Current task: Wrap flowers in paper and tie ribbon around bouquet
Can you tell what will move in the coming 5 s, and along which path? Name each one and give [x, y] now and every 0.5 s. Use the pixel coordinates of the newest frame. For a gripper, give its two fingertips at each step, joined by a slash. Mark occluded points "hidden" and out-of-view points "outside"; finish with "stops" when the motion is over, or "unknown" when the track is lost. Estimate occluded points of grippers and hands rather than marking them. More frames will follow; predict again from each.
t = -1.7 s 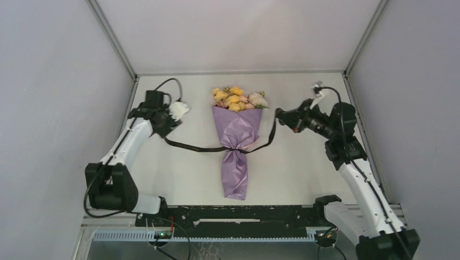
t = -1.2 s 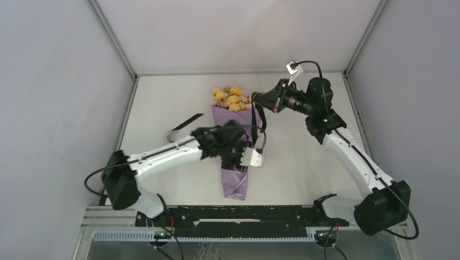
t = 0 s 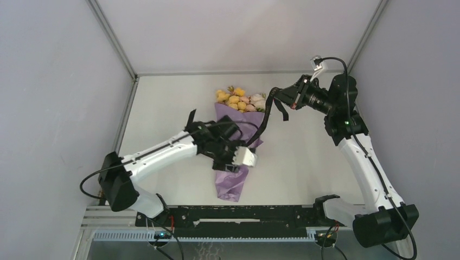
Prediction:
bouquet in purple paper: [236, 136] [236, 136] [235, 135] [232, 132] [231, 133] [223, 136] [216, 139] [213, 140] [213, 140] [224, 143] [237, 147]
black ribbon: [243, 135] [251, 141] [252, 140] [252, 139] [248, 145] [235, 152] [221, 158] [219, 160] [221, 159] [231, 159] [242, 161]
robot's left gripper: [233, 155]/[228, 170] [190, 141]/[190, 153] [182, 146]/[182, 146] [156, 149]/[156, 149] [157, 150]/[157, 150] [185, 123]/[185, 123] [198, 140]/[198, 140] [197, 143]/[197, 143] [194, 141]/[194, 141] [191, 149]/[199, 165] [228, 148]/[239, 161]
robot's right gripper: [272, 94]/[272, 94] [274, 100]/[274, 100] [292, 97]/[292, 97] [323, 132]/[323, 132] [337, 140]/[337, 140] [288, 139]/[288, 139] [238, 163]/[250, 147] [203, 155]/[208, 139] [198, 144]/[198, 144] [224, 142]/[224, 142] [238, 149]/[238, 149]

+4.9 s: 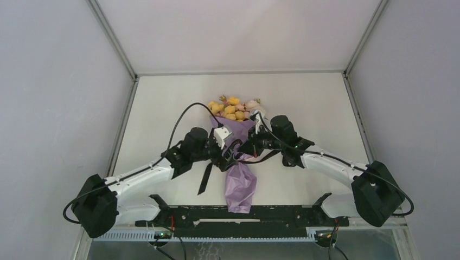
black ribbon: [242, 161] [242, 161] [242, 161] [246, 160] [248, 161] [248, 161] [243, 158] [232, 152] [234, 154] [240, 158] [236, 160]
robot's left gripper: [227, 148]/[238, 161] [235, 153]/[240, 158] [241, 154]/[241, 154] [238, 155]/[238, 155] [236, 155]/[236, 155] [236, 155]/[236, 155] [236, 156]/[236, 156] [237, 161]/[237, 161] stops
robot's right gripper: [238, 149]/[238, 149] [237, 144]/[237, 144] [237, 144]/[237, 144] [281, 141]/[295, 146] [287, 159]/[299, 163] [281, 157]/[290, 158] [274, 135]/[274, 135] [208, 114]/[208, 114] [238, 129]/[244, 121] [234, 143]/[238, 134] [231, 158]/[231, 145]

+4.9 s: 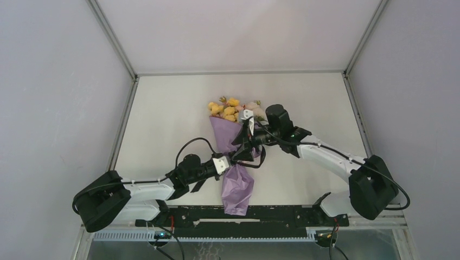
robot's left gripper: [237, 162]/[237, 162] [236, 161]/[237, 166] [242, 150]/[243, 160] [242, 141]/[246, 146] [250, 143]/[251, 144] [248, 139]/[248, 139] [213, 142]/[213, 142] [209, 168]/[209, 168] [236, 173]/[236, 173] [255, 170]/[255, 170] [263, 171]/[263, 171]
robot's right gripper: [232, 158]/[232, 144] [234, 161]/[234, 161] [245, 176]/[245, 176] [248, 173]/[248, 173] [251, 171]/[251, 171] [251, 171]/[251, 171] [241, 154]/[241, 154] [231, 143]/[231, 143] stops

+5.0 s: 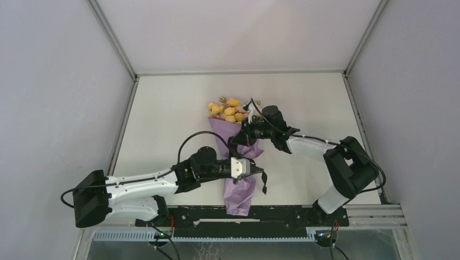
black ribbon: [240, 164] [242, 167] [243, 170] [242, 172] [241, 173] [239, 176] stops
robot's left gripper: [264, 171]/[264, 171] [279, 176]/[279, 176] [268, 162]/[266, 182] [211, 126]/[220, 137] [219, 164]/[221, 171] [219, 165]/[220, 173] [217, 150]/[218, 166] [219, 153]/[219, 162] [219, 162]/[219, 162] [219, 167]/[219, 167] [218, 165]/[212, 179]
robot's right gripper: [231, 141]/[231, 141] [231, 141]/[231, 141] [230, 143]/[230, 143] [212, 147]/[212, 147] [212, 157]/[219, 150] [233, 163]/[239, 156] [229, 178]/[233, 171] [230, 176]/[230, 176] [243, 173]/[243, 173] [259, 171]/[259, 171] [255, 169]/[255, 169]

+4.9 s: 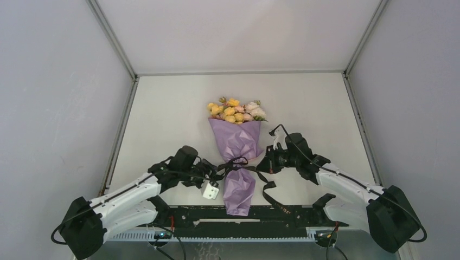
robot's left gripper: [218, 168]/[213, 179] [234, 151]/[236, 158] [237, 154]/[240, 160] [239, 155]/[239, 155] [239, 155]/[239, 155] [237, 159]/[237, 159] [234, 172]/[234, 172] stops
robot's right gripper: [256, 169]/[256, 169] [255, 168]/[255, 168] [255, 168]/[255, 168] [247, 170]/[247, 170] [235, 159]/[235, 159] [232, 157]/[232, 157] [234, 161]/[235, 161] [245, 159]/[246, 159] [225, 157]/[227, 156] [230, 167]/[232, 165] [231, 164]/[231, 164]

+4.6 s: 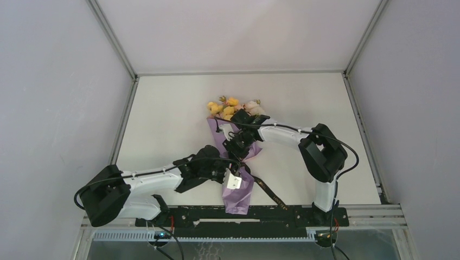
bouquet in purple paper: [236, 147] [235, 146] [235, 146] [235, 146] [234, 146] [233, 144] [230, 143] [228, 141] [225, 140] stops
black ribbon: [236, 172] [236, 172] [236, 171] [236, 171] [236, 169] [235, 165] [233, 162] [230, 159] [227, 157] stops
robot's left gripper: [233, 172]/[233, 172] [233, 170]/[233, 170] [231, 162]/[229, 172] [212, 161]/[211, 177] [211, 168]/[211, 168] [206, 156]/[206, 156] [201, 152]/[201, 152] [196, 151]/[196, 151] [194, 152]/[194, 152] [194, 153]/[194, 153] [194, 156]/[194, 156]
robot's right gripper: [231, 167]/[232, 166] [232, 159]/[232, 159] [236, 156]/[236, 156] [239, 152]/[239, 152] [242, 153]/[242, 153] [265, 163]/[265, 163] [273, 164]/[273, 164] [273, 164]/[273, 164] [253, 140]/[260, 139] [225, 148]/[237, 148] [222, 142]/[230, 141]

